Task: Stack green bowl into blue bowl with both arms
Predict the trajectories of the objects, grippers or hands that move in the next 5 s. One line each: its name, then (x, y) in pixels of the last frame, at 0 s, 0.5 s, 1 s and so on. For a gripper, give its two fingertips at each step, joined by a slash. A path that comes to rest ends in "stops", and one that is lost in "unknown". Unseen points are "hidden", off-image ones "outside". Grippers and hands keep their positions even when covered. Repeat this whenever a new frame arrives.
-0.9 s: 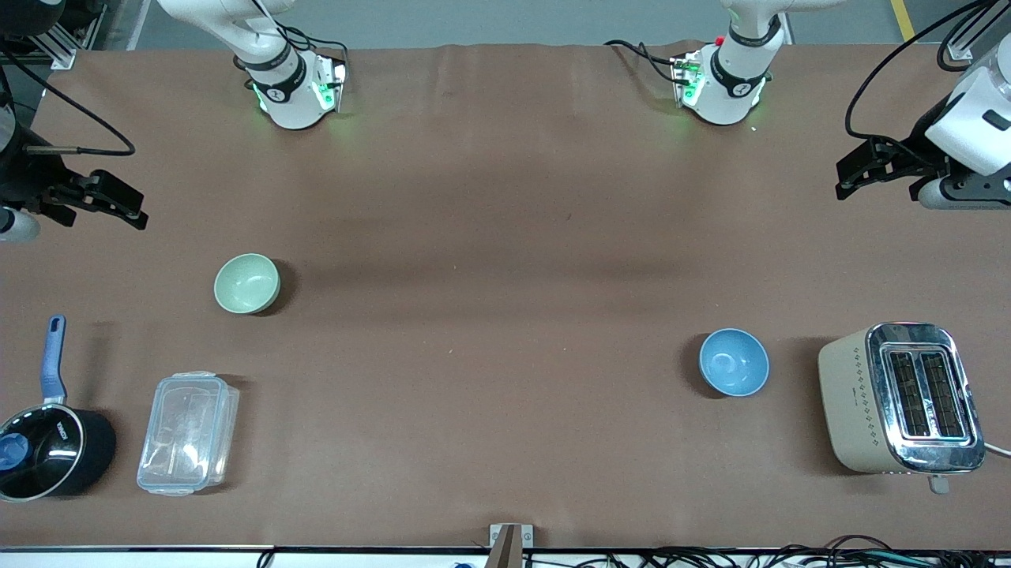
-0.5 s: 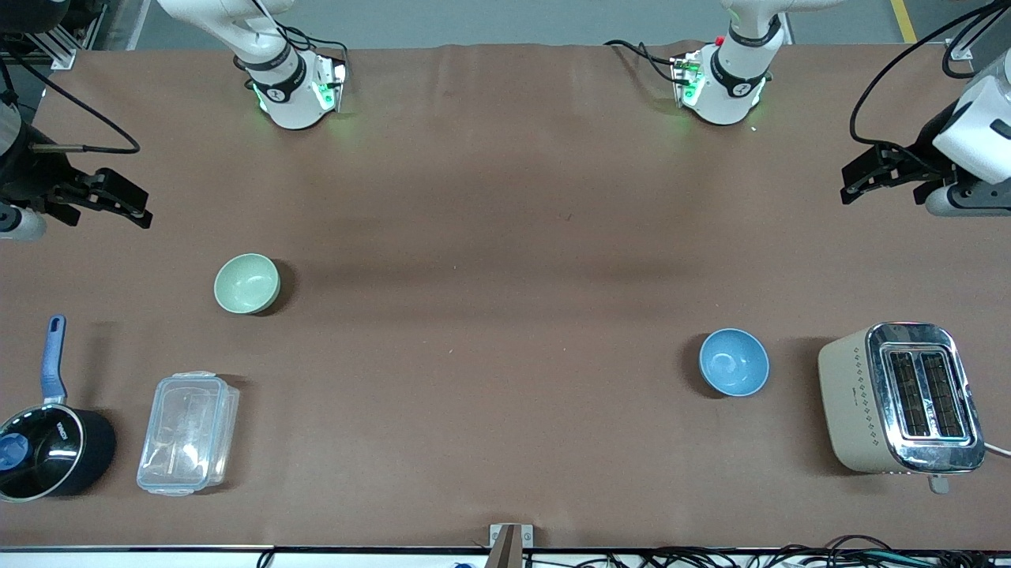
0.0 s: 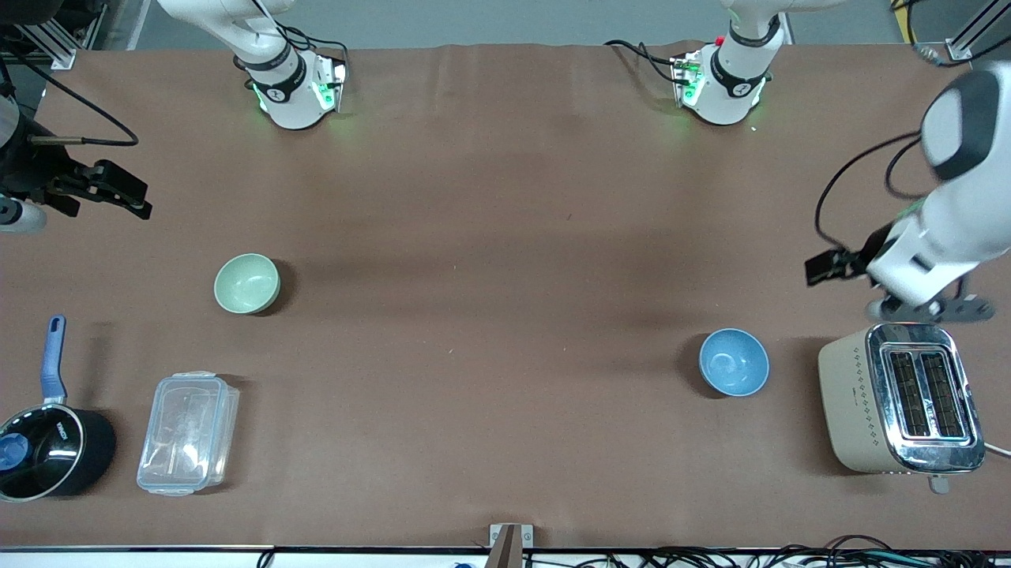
green bowl: (246, 284) (246, 284) (246, 284) (246, 284) (246, 284) (245, 281) (242, 268) (239, 255) (326, 266) (423, 280) (494, 291)
blue bowl: (733, 363) (733, 363) (733, 363) (726, 363) (669, 357) (567, 333) (529, 317) (492, 301) stops
robot's left gripper: (808, 284)/(866, 285) (769, 348)/(817, 348) (751, 359)/(786, 359) (752, 358)/(763, 357) (703, 358)/(706, 357) (567, 311)/(570, 310) (510, 289)/(513, 288) (515, 322)/(546, 310) (661, 350)/(711, 334) (794, 320)/(855, 307) (849, 248)/(919, 242)
robot's right gripper: (81, 211)/(146, 213) (81, 210)/(146, 212) (83, 210)/(147, 211) (142, 259)/(192, 257) (198, 271)/(241, 268) (212, 283)/(242, 280) (223, 281)/(228, 281) (202, 262)/(205, 261) (328, 247)/(331, 247) (450, 267)/(453, 268) (463, 282)/(466, 283)

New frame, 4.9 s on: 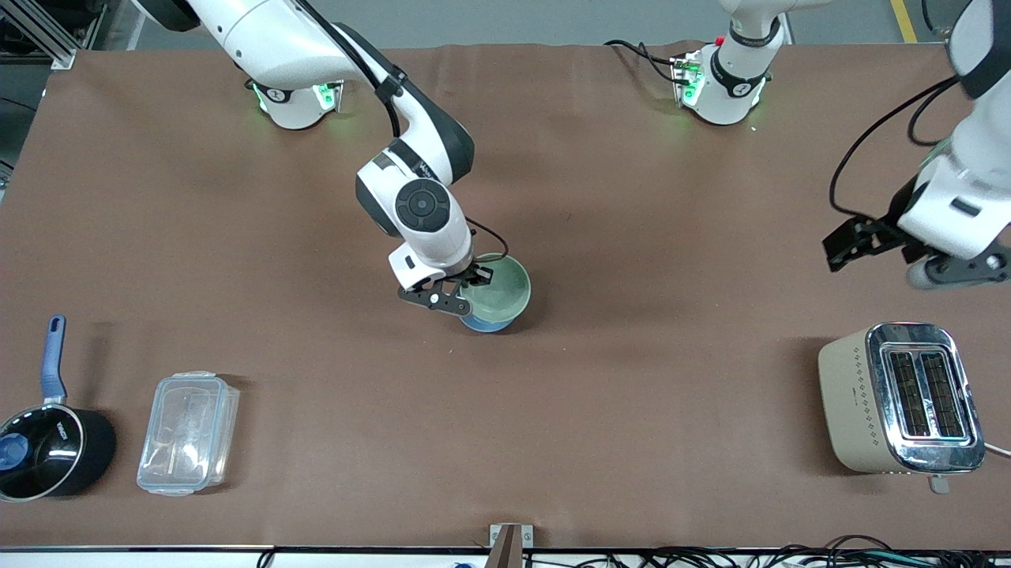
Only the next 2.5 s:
robot's left gripper: (835, 264)/(904, 256) (876, 210)/(946, 207) (867, 199)/(936, 196) (858, 199)/(926, 198) (851, 203)/(919, 202) (844, 210)/(912, 210)
robot's right gripper: (463, 281)/(465, 282) (463, 284)/(465, 285) (458, 287)/(466, 289) (413, 282)/(454, 294) (238, 254)/(295, 273) (90, 207)/(156, 212)

